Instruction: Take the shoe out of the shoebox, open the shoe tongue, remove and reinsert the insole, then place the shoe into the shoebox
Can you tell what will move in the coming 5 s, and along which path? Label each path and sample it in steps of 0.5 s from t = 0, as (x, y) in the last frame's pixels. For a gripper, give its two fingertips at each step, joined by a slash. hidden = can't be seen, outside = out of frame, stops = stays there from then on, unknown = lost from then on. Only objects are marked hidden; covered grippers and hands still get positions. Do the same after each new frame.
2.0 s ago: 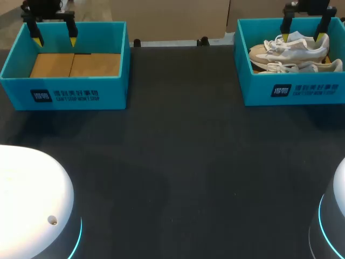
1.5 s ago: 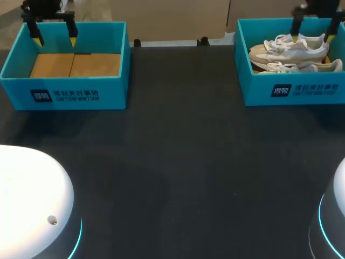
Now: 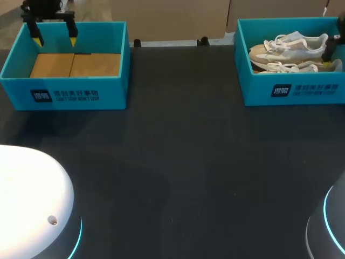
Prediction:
white sneaker: (298, 77) (298, 77) (298, 77) (298, 77) (299, 71) (302, 60) (306, 47) (305, 31) (296, 23) (275, 38) (263, 56)
robot's right gripper: (326, 68)/outside (327, 73)/outside (327, 78)/outside (326, 82)/(340, 82) (333, 80)/(337, 80) (343, 67)/outside outside outside outside (327, 42)/(332, 42) (324, 48)/(330, 48)

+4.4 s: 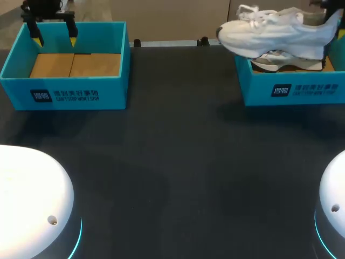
white sneaker: (278, 35) (265, 52) (253, 70) (238, 90) (217, 115) (195, 140) (176, 154) (165, 163) (159, 174) (160, 181) (163, 185)
robot's right gripper: (330, 38)/(336, 38) (324, 47)/(330, 48) (325, 48)/(330, 49) (290, 97)/(295, 97) (277, 115)/(283, 116) (258, 133)/(263, 134) (226, 152)/(231, 152) (223, 152)/(228, 152) (213, 166)/(218, 166) (212, 176)/(217, 175) (215, 177)/(220, 177)

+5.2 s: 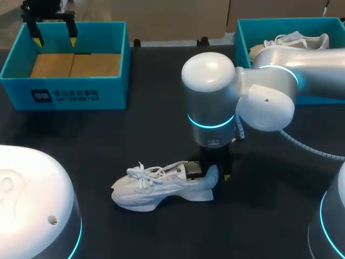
robot's right gripper: (211, 179)/(223, 178) (199, 175)/(230, 174) (204, 169)/(233, 160) (214, 164)/(237, 152) (232, 164)/(245, 146) (248, 170)/(248, 148) (251, 174)/(249, 151) (256, 184)/(251, 159) (257, 182)/(251, 158) (237, 192)/(233, 166) (234, 192)/(230, 167)

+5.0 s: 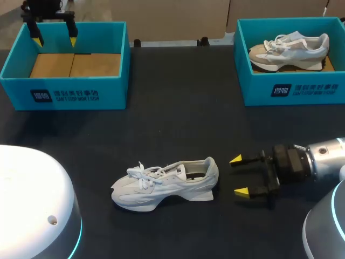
robot's right gripper: (234, 192)/(230, 167) (221, 192)/(218, 166) (213, 192)/(208, 166) (206, 190)/(202, 165) (203, 192)/(198, 167) (200, 193)/(195, 168) (198, 191)/(194, 171) stops

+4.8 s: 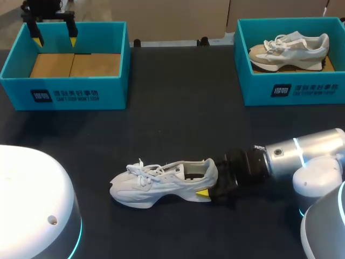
robot's left gripper: (44, 45)/(72, 45) (44, 45)/(72, 45) (45, 57)/(74, 54) (67, 85)/(98, 81) (83, 103)/(116, 100) (87, 102)/(119, 99) (113, 138)/(147, 138) (122, 140)/(155, 141) (144, 150)/(176, 153) (158, 163)/(188, 165) (157, 169)/(186, 173)

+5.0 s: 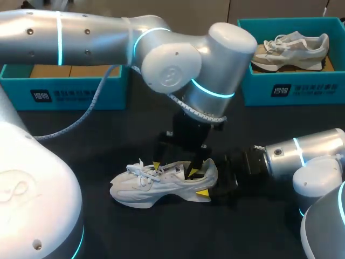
robot's left gripper: (157, 169)/(186, 173) (153, 170)/(181, 177) (158, 169)/(173, 173) (162, 170)/(168, 172) (156, 165)/(157, 166) (134, 164)/(136, 164) (120, 172)/(122, 172) (109, 171)/(126, 168) (114, 156)/(135, 155) (137, 137)/(138, 137) (142, 134)/(143, 134)

